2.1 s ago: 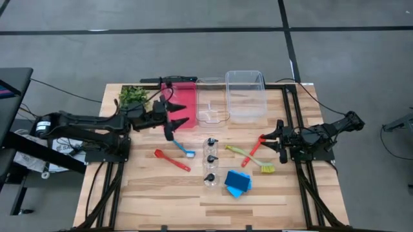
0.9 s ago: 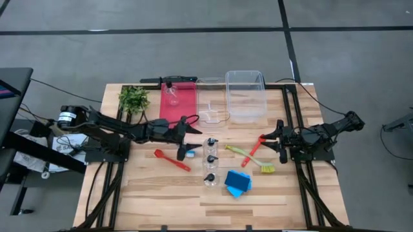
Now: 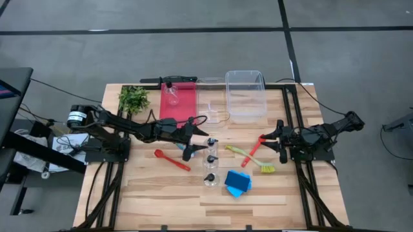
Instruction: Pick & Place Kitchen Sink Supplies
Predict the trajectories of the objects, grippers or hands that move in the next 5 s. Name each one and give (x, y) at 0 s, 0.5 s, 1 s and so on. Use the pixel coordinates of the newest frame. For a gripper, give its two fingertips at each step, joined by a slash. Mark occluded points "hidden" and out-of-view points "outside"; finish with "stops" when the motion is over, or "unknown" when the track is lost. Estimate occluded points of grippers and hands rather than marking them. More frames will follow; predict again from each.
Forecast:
robot's left gripper: (209, 136)/(208, 147) (215, 136)/(214, 147) (216, 135)/(215, 146) (216, 136)/(215, 142) (216, 137)/(215, 142) (215, 134)/(215, 140) (214, 130)/(213, 135) (212, 129)/(212, 132) (211, 130)/(210, 139) (209, 131)/(208, 141) (208, 131)/(207, 141)

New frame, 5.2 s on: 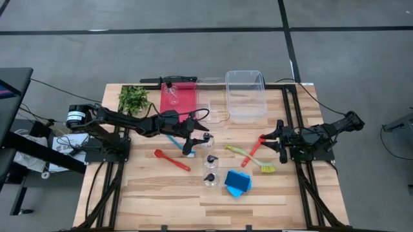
clear soap dispenser: (206, 142) (206, 142) (206, 142) (207, 141) (207, 140) (205, 134) (196, 119) (188, 103) (184, 94) (186, 97) (186, 98)
robot's left gripper: (210, 131)/(208, 142) (211, 132)/(210, 142) (212, 131)/(211, 141) (212, 133)/(212, 138) (212, 133)/(211, 138) (208, 127)/(207, 131) (200, 113)/(200, 118) (179, 86)/(182, 90) (180, 82)/(184, 84) (184, 83)/(188, 85) (184, 82)/(188, 84)

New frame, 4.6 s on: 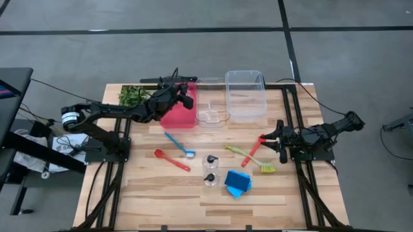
robot's left gripper: (184, 83)/(188, 85) (184, 82)/(188, 85) (185, 83)/(190, 86) (185, 82)/(191, 87) (187, 85)/(191, 92) (191, 116)/(188, 125) (193, 131)/(189, 140) (195, 143)/(193, 152) (201, 151)/(199, 159) (208, 152)/(205, 162) (210, 149)/(207, 161)

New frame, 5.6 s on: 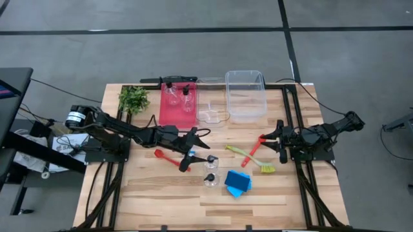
clear soap dispenser: (211, 162) (211, 162) (211, 162) (211, 162) (212, 161) (210, 156) (204, 144) (203, 137) (204, 140) (205, 149) (206, 154)
clear soap dispenser: (211, 179) (211, 179) (211, 179) (211, 179) (211, 179) (210, 183) (208, 192) (207, 196) stops
robot's left gripper: (210, 149)/(207, 161) (213, 154)/(210, 166) (218, 156)/(214, 167) (218, 155)/(216, 165) (218, 157)/(216, 163) (216, 141)/(215, 146) (207, 126)/(207, 127) (205, 129)/(205, 132) (198, 137)/(197, 145) (186, 143)/(185, 151) (189, 149)/(188, 157)

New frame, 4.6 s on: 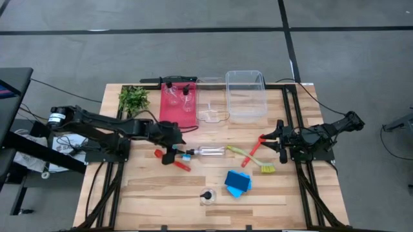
robot's left gripper: (186, 144)/(185, 153) (190, 149)/(189, 157) (191, 146)/(190, 154) (187, 135)/(187, 144) (180, 119)/(182, 127) (180, 119)/(182, 127) (171, 118)/(171, 127) (167, 121)/(166, 129) (167, 122)/(165, 131) stops
robot's right gripper: (261, 142)/(261, 138) (261, 142)/(261, 138) (261, 142)/(261, 138) (261, 142)/(261, 137) (271, 128)/(269, 124) (276, 121)/(274, 118) (253, 118)/(253, 115) (225, 125)/(226, 121) (216, 143)/(217, 136) (211, 161)/(213, 149) (210, 162)/(212, 148)

